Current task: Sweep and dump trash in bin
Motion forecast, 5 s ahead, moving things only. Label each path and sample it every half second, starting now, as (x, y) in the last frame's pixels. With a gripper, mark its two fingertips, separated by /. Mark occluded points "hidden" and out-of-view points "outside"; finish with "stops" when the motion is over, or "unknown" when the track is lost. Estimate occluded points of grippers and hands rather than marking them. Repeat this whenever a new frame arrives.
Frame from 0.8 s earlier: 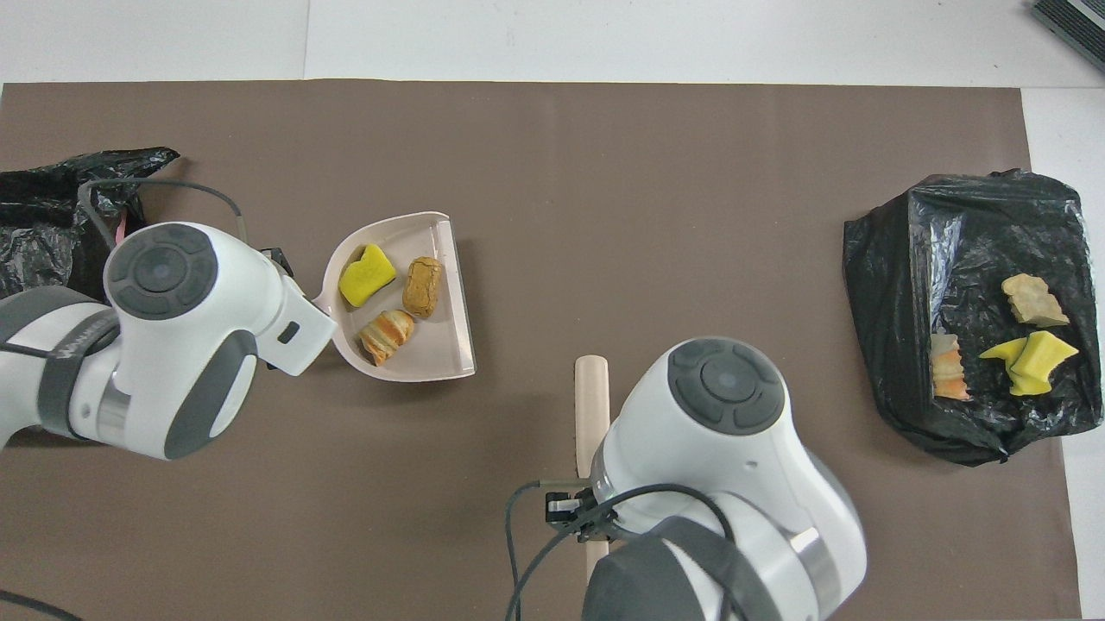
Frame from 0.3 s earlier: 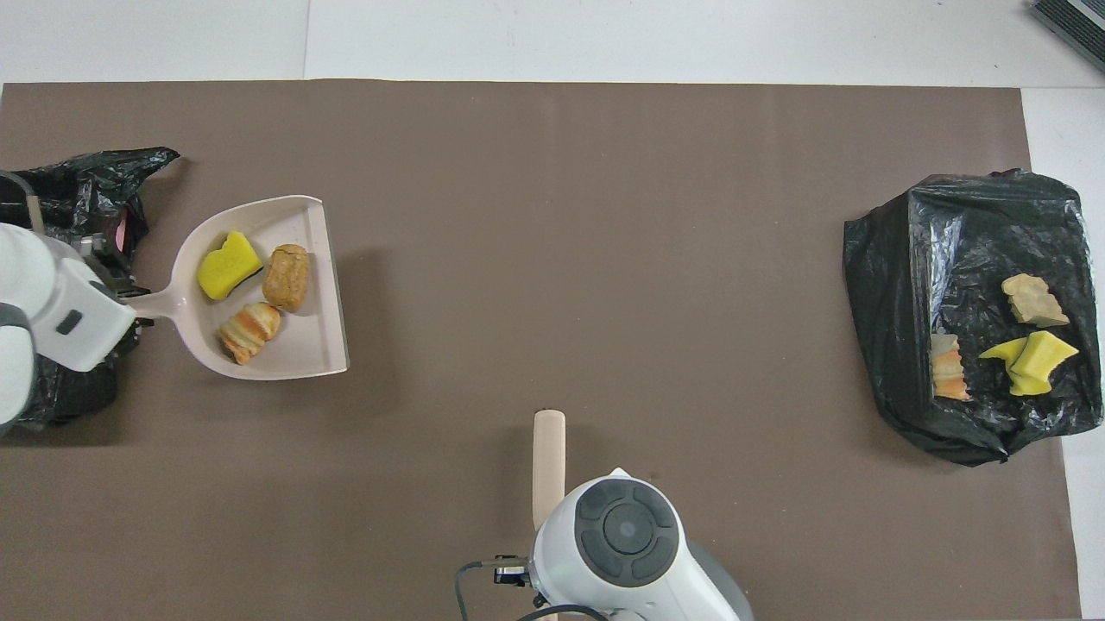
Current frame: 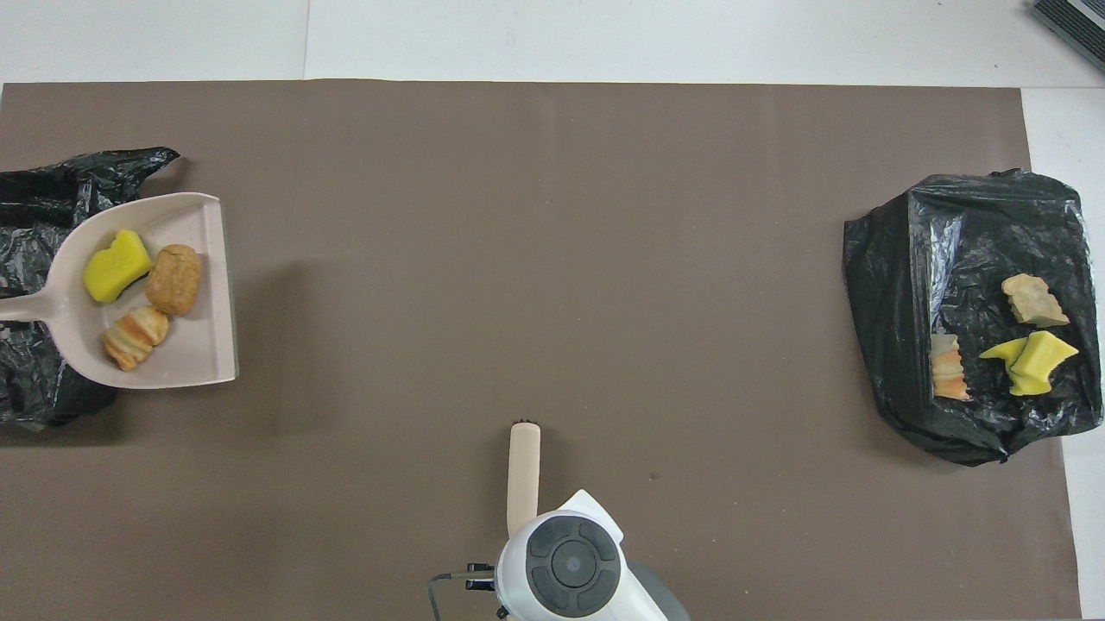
beige dustpan: (135, 293) (27, 307) hidden hidden hidden (31, 240) (177, 234) (279, 231) (343, 235) (498, 250) (529, 261)
yellow sponge piece: (116, 264) hidden hidden (0, 250) (0, 250) hidden hidden hidden hidden (0, 250) (0, 250)
brown nugget: (174, 278) (38, 285) (15, 279) (35, 262) (40, 259) hidden hidden hidden (40, 259) stops
striped bread piece: (135, 336) hidden hidden (29, 331) (29, 331) (29, 331) hidden hidden hidden (29, 331) (29, 331)
robot's left gripper: outside outside outside outside outside outside (119, 295)/(101, 276) (308, 307)/(285, 297) (450, 323)/(427, 320) (512, 317)/(488, 317) (540, 321)/(518, 322)
robot's right gripper: (534, 584)/(516, 584) (536, 591)/(519, 591) (540, 593)/(521, 594) (556, 570)/(491, 571) (597, 472)/(529, 463) (725, 356)/(655, 344) (865, 306)/(785, 294) (1030, 318)/(938, 304) outside/(1071, 329) outside/(1044, 335) outside/(1041, 336)

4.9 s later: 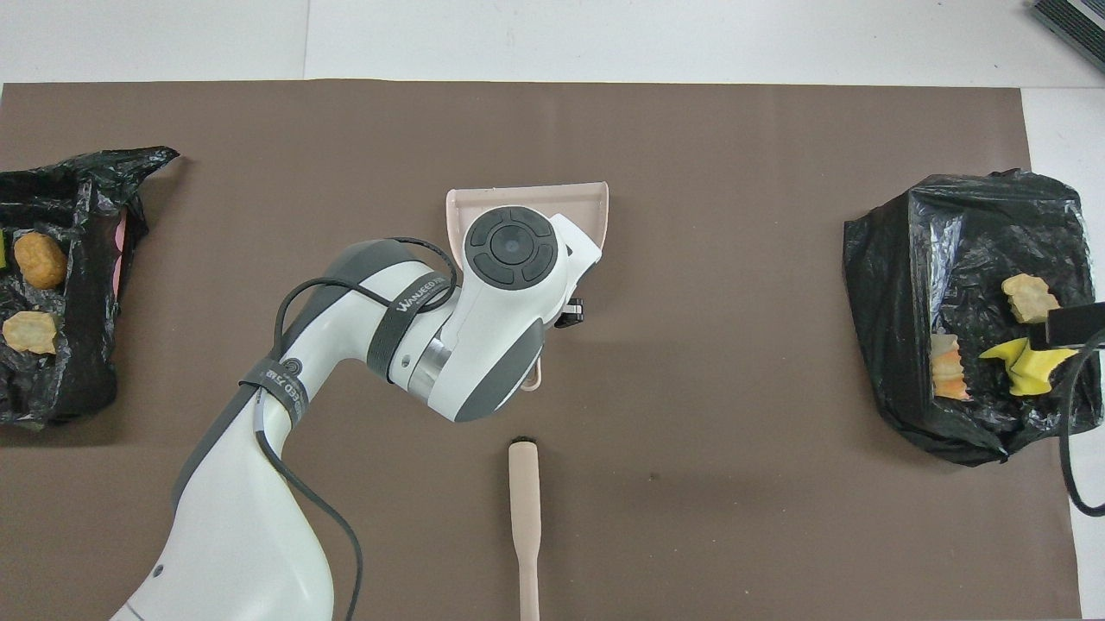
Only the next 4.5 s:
robot's left gripper: (539, 321)/(516, 322) (543, 324)/(520, 324) (559, 329)/(516, 329) (558, 316)/(493, 317) (474, 307)/(401, 310) (306, 323)/(221, 320) (145, 319)/(45, 307) (91, 296)/outside (76, 310)/outside (79, 330)/outside

